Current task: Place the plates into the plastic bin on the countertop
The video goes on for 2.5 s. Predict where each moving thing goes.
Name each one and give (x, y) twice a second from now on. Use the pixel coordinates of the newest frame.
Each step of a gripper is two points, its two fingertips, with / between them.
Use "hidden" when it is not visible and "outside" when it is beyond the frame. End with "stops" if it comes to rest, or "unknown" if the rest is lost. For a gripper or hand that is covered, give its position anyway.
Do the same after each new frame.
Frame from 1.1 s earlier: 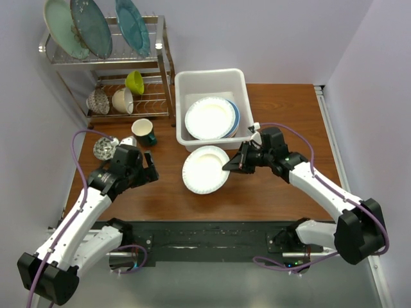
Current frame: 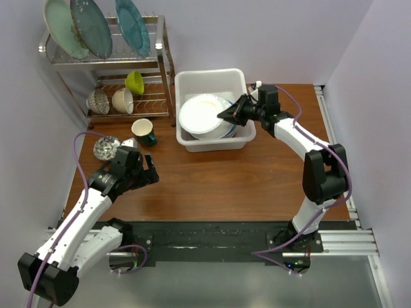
white paper plate: (202, 114) (205, 115) (209, 117) stops
robot's right gripper: (219, 116)/(219, 116) (223, 116)/(223, 116) (225, 116)/(225, 117) (225, 115)/(231, 120) (230, 106)/(243, 113) (247, 111)/(267, 114)

